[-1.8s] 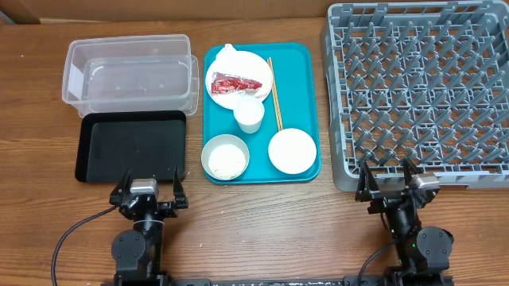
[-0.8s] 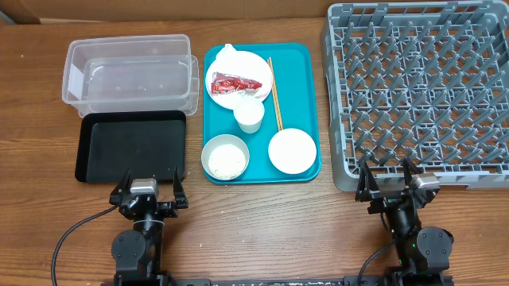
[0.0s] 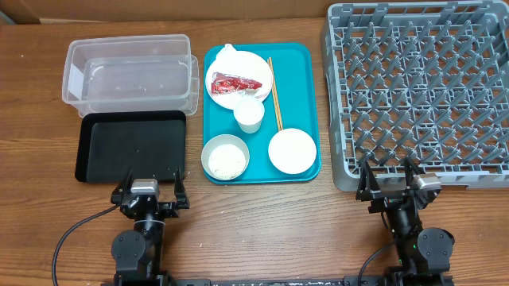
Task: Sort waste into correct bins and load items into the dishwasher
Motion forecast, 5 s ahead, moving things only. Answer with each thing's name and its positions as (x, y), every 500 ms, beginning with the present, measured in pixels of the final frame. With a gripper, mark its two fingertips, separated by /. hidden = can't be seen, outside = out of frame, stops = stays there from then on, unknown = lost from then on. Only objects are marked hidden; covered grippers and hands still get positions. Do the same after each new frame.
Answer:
red wrapper: (235, 83) (235, 83) (235, 83) (235, 83) (235, 83) (235, 83) (234, 84) (231, 86) (221, 81) (188, 69) (166, 78)
white paper napkin: (234, 78) (234, 78) (234, 78) (234, 78) (234, 78) (234, 78) (234, 78) (234, 78) (230, 70) (202, 55) (168, 71)
robot's left gripper: (134, 169)/(177, 168) (141, 165)/(184, 167) (137, 145)/(182, 149) (146, 81)/(190, 84) (203, 31)/(242, 46) (229, 44)/(257, 65) (230, 66)/(255, 86) (238, 81)/(246, 88) (239, 85)/(239, 85) (200, 43)/(200, 43) (150, 64)/(167, 60)
robot's right gripper: (364, 161)/(404, 157) (367, 159)/(408, 154) (376, 147)/(424, 140) (370, 122)/(416, 116) (361, 106)/(404, 106) (348, 112)/(387, 112) (347, 115)/(386, 115) (347, 116)/(386, 116) stops

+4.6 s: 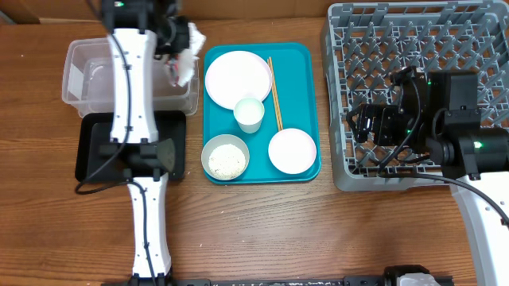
red wrapper: (173, 70) (164, 79) (161, 83) stops
white paper napkin: (185, 56) (163, 75) (154, 80) stops
white cup: (249, 114) (249, 114) (249, 114) (249, 114) (249, 114) (249, 114) (249, 114) (249, 114) (249, 100) (255, 75) (278, 67)
robot's left gripper: (184, 46)/(184, 46) (147, 68)/(172, 61) (138, 60)/(173, 52) (144, 21)/(185, 17) (212, 85)/(244, 87) (219, 107)/(246, 108) (224, 101)/(246, 106) (227, 111)/(243, 115) (235, 109)/(235, 109) (240, 74)/(240, 74) (274, 72)/(274, 72)
robot's right gripper: (347, 118)/(386, 118) (347, 119)/(386, 120) (347, 120)/(386, 121) (347, 126)/(386, 128) (347, 128)/(386, 130) (347, 128)/(386, 130) (347, 128)/(386, 130) (347, 128)/(386, 130) (342, 123)/(378, 123) (311, 92)/(326, 85) (309, 81)/(313, 68)

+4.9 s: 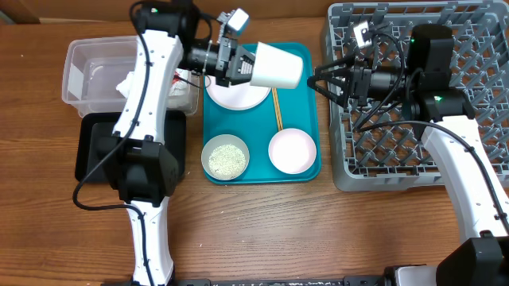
white cup: (277, 67) (286, 67) (294, 67) (300, 65) (326, 67) (363, 106) (374, 144) (365, 157) stops
robot's left gripper: (271, 71)/(271, 71) (280, 70)/(280, 70) (287, 73)/(287, 73) (287, 74)/(287, 72) (283, 78)/(286, 70) (254, 65)/(256, 56) (219, 50)/(244, 54) (199, 53)/(229, 59) (216, 62)/(243, 65) (239, 118)/(256, 120) (246, 147)/(259, 147)
robot's right gripper: (308, 82)/(314, 71) (293, 91)/(296, 76) (289, 87)/(293, 68) (290, 82)/(293, 70) (327, 72)/(331, 69) (367, 110)/(386, 121) (369, 143)/(393, 155) (355, 151)/(387, 164) (357, 125)/(393, 140) (370, 117)/(410, 133) (370, 117)/(410, 132)

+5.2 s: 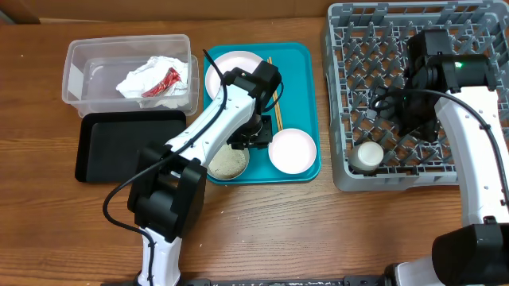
grey-white bowl: (225, 157) (225, 154) (221, 141) (179, 126) (169, 135) (156, 139) (145, 131) (137, 127) (133, 120) (137, 119) (157, 125)
white rice: (227, 160) (227, 158) (223, 145) (180, 130) (161, 142) (149, 155) (144, 158) stops
robot's left gripper: (244, 148)/(257, 147) (248, 152)/(248, 152) (243, 140)/(244, 140) (200, 119)/(200, 119) (175, 127)/(175, 127) (154, 135)/(154, 135) (133, 123)/(133, 123) (125, 120)/(125, 120) (122, 115)/(122, 114) (124, 112)/(124, 112) (154, 108)/(154, 108)

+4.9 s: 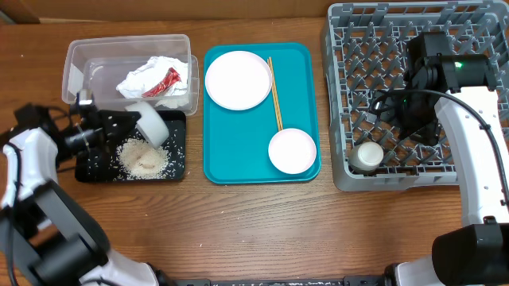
grey-white bowl: (149, 123) (189, 130) (223, 136) (226, 135) (227, 134) (227, 134) (227, 134) (230, 132) (246, 109) (288, 74) (343, 39)
robot's left gripper: (143, 114)/(143, 114) (223, 124)/(223, 124) (242, 143)/(242, 143) (234, 144)/(255, 151) (208, 103)/(233, 104) (143, 89)/(174, 79) (135, 87)/(173, 78) stops
robot's right gripper: (370, 122)/(411, 137) (370, 121)/(411, 136) (370, 121)/(411, 136) (367, 118)/(409, 134) (316, 95)/(350, 105) (252, 106)/(277, 111) (244, 132)/(260, 134) (254, 133)/(254, 133) (261, 134)/(261, 134) (368, 26)/(369, 26) (401, 5)/(401, 5)

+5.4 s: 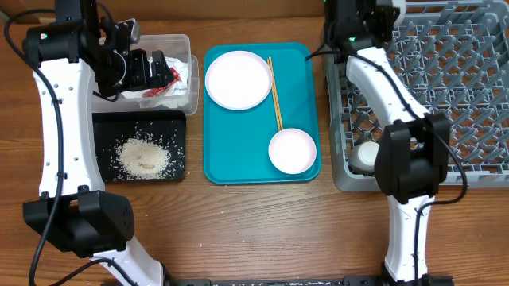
white cup: (366, 156) (368, 159) (372, 162) hidden hidden (375, 164) stops
grey-white bowl: (387, 11) (376, 21) (362, 29) (352, 44) (347, 56) (345, 56) (345, 56) hidden hidden hidden (345, 56)
pale pink bowl: (292, 151) (292, 151) (292, 151) (292, 151) (292, 151) (292, 151) (292, 151) (304, 124) (334, 86) (403, 48) (391, 68)
robot's right gripper: (397, 16)/(397, 16) (382, 26)/(382, 26) (372, 33)/(374, 32) (342, 52)/(364, 44) (295, 59)/(335, 50) (285, 116)/(316, 111) (297, 149)/(319, 147) (313, 148)/(313, 148) (375, 81)/(375, 81) (420, 72)/(421, 72) (406, 95)/(406, 95)

